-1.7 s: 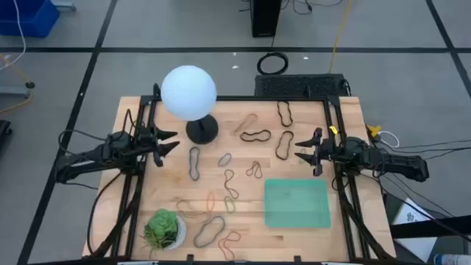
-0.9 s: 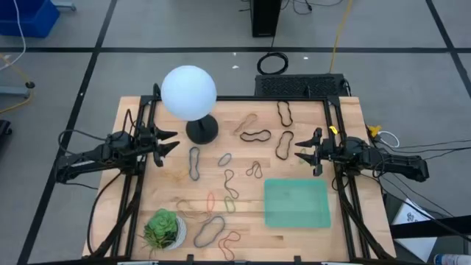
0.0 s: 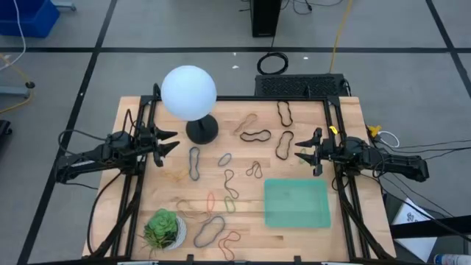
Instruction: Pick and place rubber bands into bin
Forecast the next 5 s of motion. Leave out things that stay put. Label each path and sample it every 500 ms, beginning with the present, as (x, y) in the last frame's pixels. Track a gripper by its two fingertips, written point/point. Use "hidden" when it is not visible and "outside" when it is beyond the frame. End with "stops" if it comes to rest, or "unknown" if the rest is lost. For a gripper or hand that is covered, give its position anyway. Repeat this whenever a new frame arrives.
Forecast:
robot's right gripper: (293, 155)/(293, 147) (293, 155)/(293, 147) (293, 155)/(293, 147) (293, 155)/(293, 147) (293, 155)/(293, 147) (293, 151)/(294, 144) (291, 149)/(293, 141) (291, 143)/(294, 136) (296, 145)/(299, 138) (301, 149)/(301, 142) (302, 152)/(301, 145)

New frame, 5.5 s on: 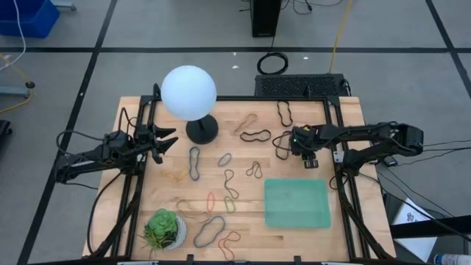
green rubber band: hidden hidden hidden (286, 141) (282, 144) (284, 158) hidden hidden hidden hidden hidden
robot's right gripper: (303, 154)/(303, 147) (303, 152)/(303, 150) (297, 142)/(297, 142) (284, 128)/(284, 128) (281, 138)/(281, 138) (281, 154)/(281, 154) (289, 176)/(289, 176) (290, 192)/(290, 192) (293, 192)/(293, 192) (293, 193)/(293, 192) (293, 198)/(293, 192)

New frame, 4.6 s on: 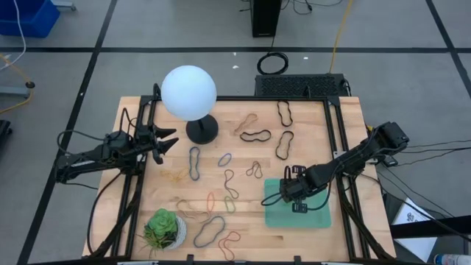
robot's right gripper: (293, 193)/(293, 191) (293, 199)/(293, 192) (284, 168)/(286, 161) (278, 154)/(279, 146) (274, 147)/(275, 140) (279, 152)/(280, 146) (283, 158)/(283, 152) (284, 160)/(285, 155) (283, 156)/(283, 156) (274, 148)/(274, 148) (282, 129)/(282, 129)

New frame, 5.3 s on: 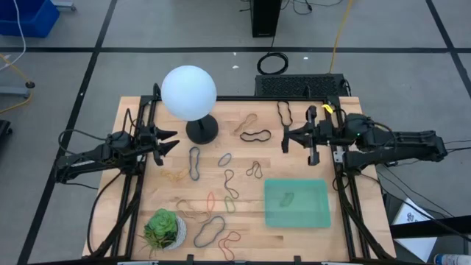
black rubber band: (286, 140) (285, 159) (283, 182) hidden hidden hidden hidden (290, 194) stops
robot's right gripper: (285, 134)/(285, 134) (285, 165)/(285, 165) (288, 193)/(288, 193) (289, 196)/(289, 196) (285, 201)/(285, 201) (289, 196)/(289, 195) (289, 198)/(290, 194) (288, 198)/(290, 190) (279, 170)/(281, 162) (272, 151)/(275, 143) (280, 109)/(285, 103)

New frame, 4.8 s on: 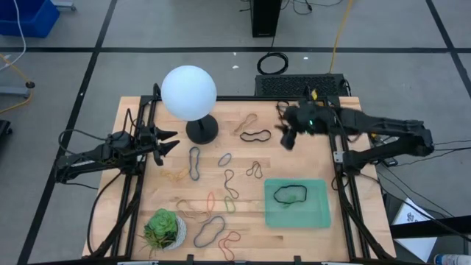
black rubber band: (285, 113) (285, 113) (285, 113) (285, 113) hidden hidden hidden hidden hidden hidden (289, 164)
robot's right gripper: (275, 125)/(278, 118) (280, 104)/(284, 99) (279, 116)/(283, 111) (282, 123)/(286, 118) (282, 124)/(286, 119) (283, 125)/(287, 120) (285, 124)/(286, 123) (284, 117)/(284, 117) (293, 99)/(293, 99) (296, 116)/(296, 116) (296, 166)/(296, 166)

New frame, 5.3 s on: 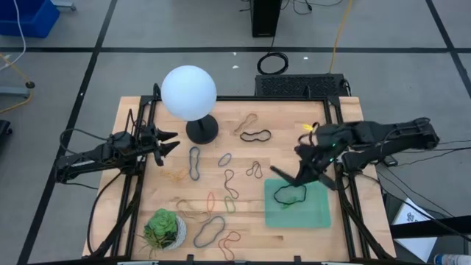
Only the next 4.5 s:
black rubber band: (284, 176) (283, 185) (284, 189) (285, 191) (287, 191) stops
robot's right gripper: (294, 186)/(294, 186) (288, 194)/(288, 194) (290, 197)/(290, 197) (291, 197)/(292, 197) (293, 196)/(293, 196) (292, 199)/(294, 193) (289, 194)/(291, 187) (275, 186)/(273, 176) (268, 163)/(267, 153) (264, 131)/(266, 122)

